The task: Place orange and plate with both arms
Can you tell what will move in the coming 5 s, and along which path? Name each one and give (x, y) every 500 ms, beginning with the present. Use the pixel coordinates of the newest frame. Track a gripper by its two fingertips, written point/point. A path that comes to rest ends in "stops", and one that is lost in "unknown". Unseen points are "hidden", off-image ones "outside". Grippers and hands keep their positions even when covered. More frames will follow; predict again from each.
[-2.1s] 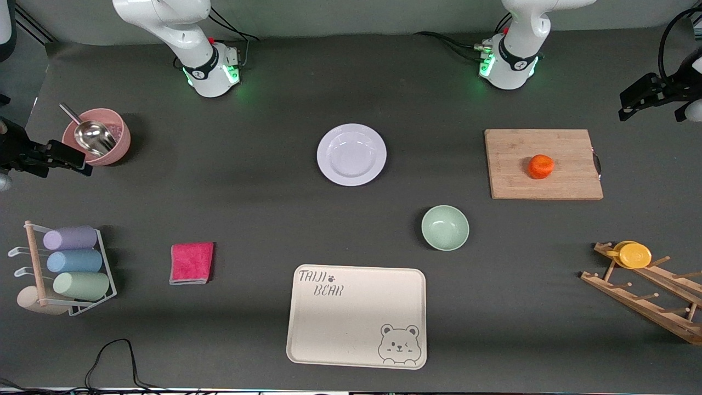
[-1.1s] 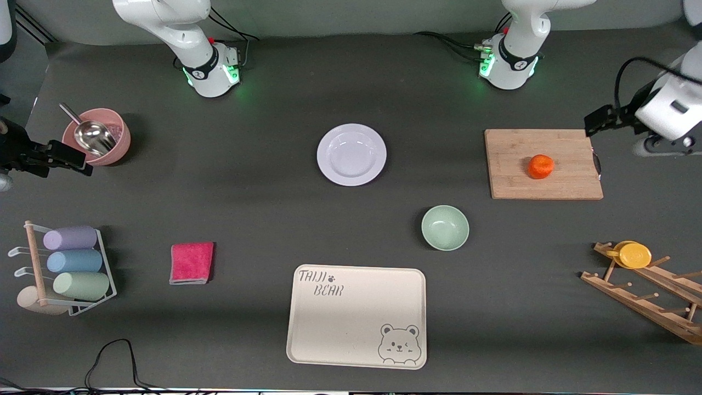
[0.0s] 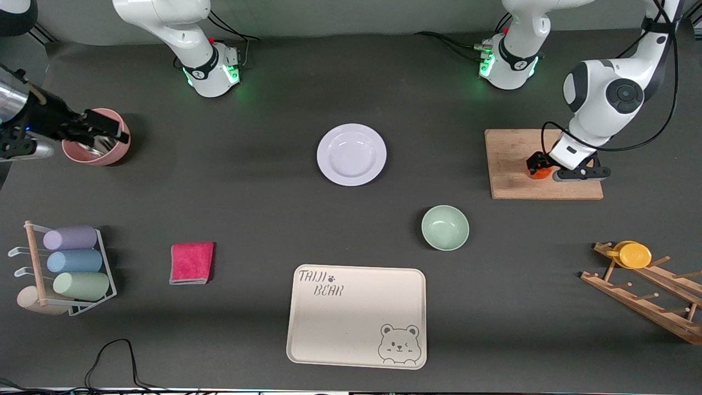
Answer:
orange: (540, 167) (540, 167) (540, 167) (539, 166) (540, 162) (513, 148) (456, 134) (404, 128) hidden hidden hidden
robot's left gripper: (533, 172)/(564, 171) (528, 175)/(556, 173) (528, 173)/(556, 171) (529, 171)/(550, 170) (528, 169)/(549, 168) (506, 152)/(531, 149) (444, 136)/(469, 131) (395, 133)/(417, 125) (348, 140)/(369, 130) (341, 160)/(358, 150) (341, 161)/(358, 151)
robot's right gripper: (94, 144)/(126, 141) (136, 125)/(156, 119) (151, 120)/(151, 112) (176, 124)/(166, 112) (205, 146)/(195, 134) (217, 151)/(208, 139) (218, 152)/(208, 140) (220, 156)/(213, 144) (241, 154)/(235, 141) (248, 157)/(242, 144) (255, 158)/(250, 147)

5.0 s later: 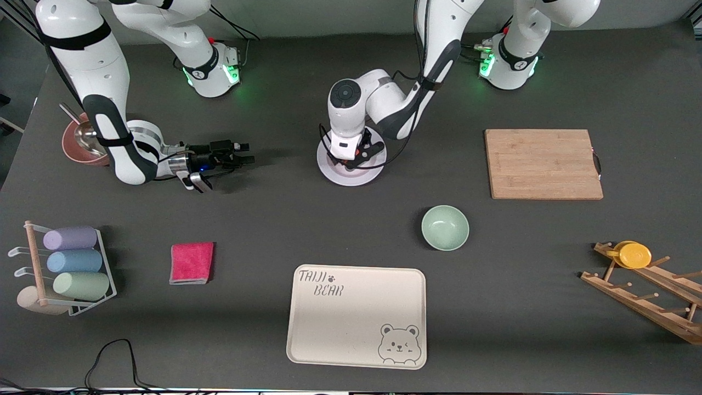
robot's left gripper: (341, 162)/(358, 151) (340, 163)/(362, 149) (347, 165)/(371, 152) (387, 158)/(421, 150) (478, 156)/(521, 153) (585, 146)/(635, 147) (604, 136)/(651, 137) (604, 132)/(651, 133) (601, 132)/(649, 134) (598, 135)/(645, 137) (596, 137)/(644, 139)
robot's right gripper: (255, 158)/(250, 147) (255, 161)/(252, 151) (256, 160)/(255, 155) (262, 162)/(261, 157) (287, 164)/(287, 159) (306, 164)/(307, 159) (315, 164)/(316, 159) stops

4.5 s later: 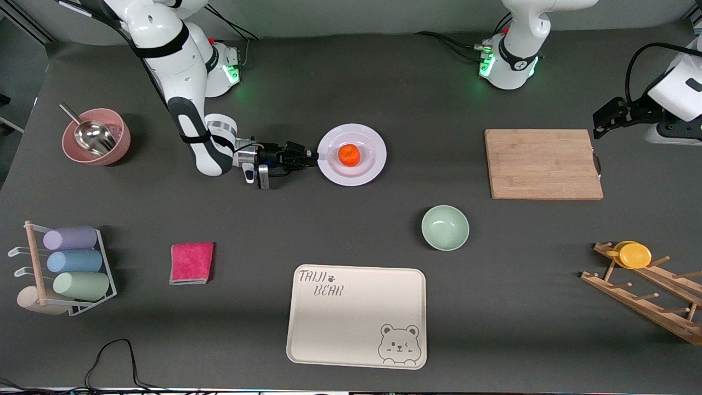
orange: (349, 155) (349, 155) (350, 155) (350, 155) (350, 155) (351, 154) (352, 153) (355, 149) (358, 155) (352, 170) (346, 186)
pale lavender plate: (351, 155) (352, 155) (352, 155) (352, 155) (352, 155) (353, 154) (355, 153) (357, 152) (360, 157) (355, 171) (349, 186)
robot's right gripper: (318, 162)/(319, 156) (318, 161)/(319, 157) (319, 161)/(320, 156) (319, 160)/(321, 154) (320, 159)/(322, 154) (323, 159)/(325, 154) (328, 155)/(329, 153) (331, 153)/(331, 152) (335, 155)/(335, 154) (335, 152)/(335, 152) (310, 172)/(310, 171)

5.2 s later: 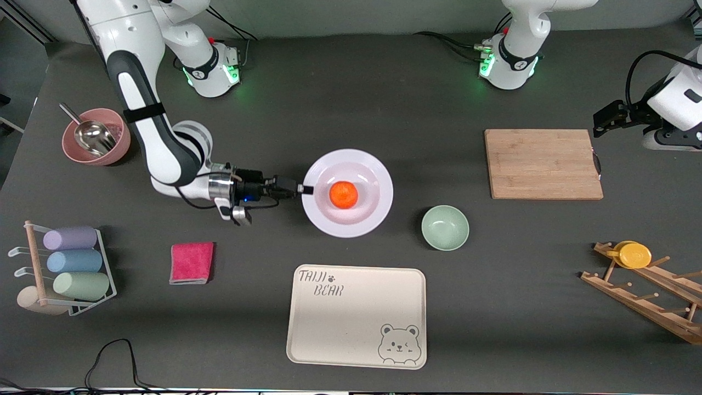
orange: (343, 194) (339, 247) (334, 289) (338, 295) (340, 307) (346, 310) (350, 308) (355, 315) (332, 310) (322, 306) (322, 306)
pale lavender plate: (347, 193) (343, 244) (338, 285) (341, 292) (344, 305) (351, 311) (352, 311) (352, 311) (330, 305) (320, 302) (320, 302)
cream tray with bear print: (356, 316) (356, 316) (356, 316) (356, 316) (356, 316) (356, 316) (356, 316) (356, 316) (336, 310) (326, 305) (326, 305)
robot's right gripper: (314, 190)/(314, 190) (310, 245)/(310, 245) (305, 279)/(305, 279) (311, 286)/(311, 286) (314, 299)/(314, 299) (323, 303)/(323, 303) (323, 303)/(324, 302) (320, 304)/(323, 300) (296, 297)/(300, 292) (289, 292)/(292, 288) (294, 293)/(298, 289)

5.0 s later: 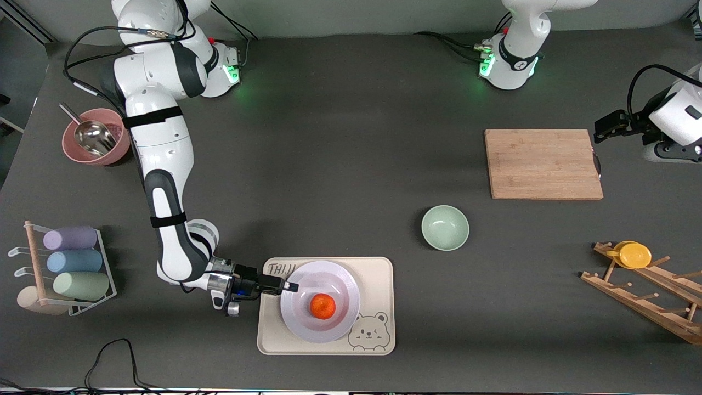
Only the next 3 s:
robot's left gripper: (598, 139)/(643, 141) (598, 139)/(643, 141) (601, 138)/(645, 141) (600, 138)/(644, 141) (602, 140)/(648, 143) (613, 133)/(663, 136) (614, 136)/(664, 138)
robot's right gripper: (294, 293)/(299, 289) (291, 293)/(299, 291) (276, 295)/(286, 292) (246, 291)/(260, 289) (185, 245)/(209, 242) (83, 188)/(118, 182) (50, 176)/(92, 171)

